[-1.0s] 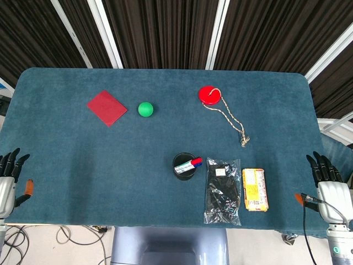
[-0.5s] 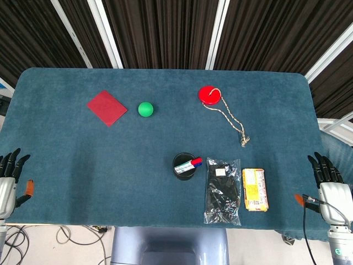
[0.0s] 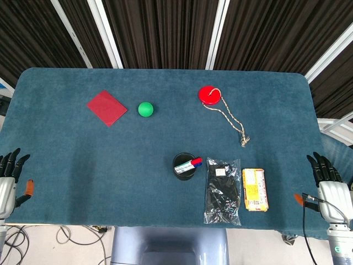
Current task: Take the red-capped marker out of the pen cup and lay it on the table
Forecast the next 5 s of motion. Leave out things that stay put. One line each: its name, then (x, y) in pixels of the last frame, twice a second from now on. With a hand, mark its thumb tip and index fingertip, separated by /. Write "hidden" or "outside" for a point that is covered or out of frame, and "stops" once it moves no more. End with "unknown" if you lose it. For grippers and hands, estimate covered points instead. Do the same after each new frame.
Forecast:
red-capped marker: (188, 165) (188, 165) (188, 165) (188, 165) (188, 165) (188, 165) (188, 165) (188, 165) (188, 165) (188, 165) (197, 154)
right robot hand: (294, 194)/(307, 156) (286, 188)/(297, 147) (265, 176)/(267, 135) (237, 168)/(231, 134) (211, 166)/(204, 144) (196, 166)/(192, 149) (196, 163)/(193, 151) (197, 164)/(195, 156) (197, 164)/(195, 156) (198, 163)/(197, 157) (205, 153)/(204, 146)

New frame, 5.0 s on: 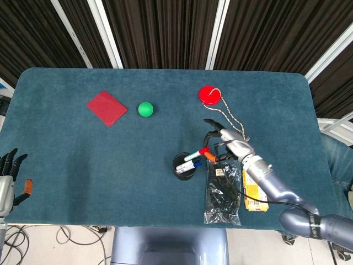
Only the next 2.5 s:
red-capped marker: (197, 154) (219, 136) (210, 141) (202, 144) (214, 154) (226, 144)
right robot hand: (205, 153)/(204, 146) (226, 135)/(226, 128) (214, 139)/(214, 133) (206, 142)/(205, 136) (210, 141)/(210, 116) (250, 150)/(256, 113)

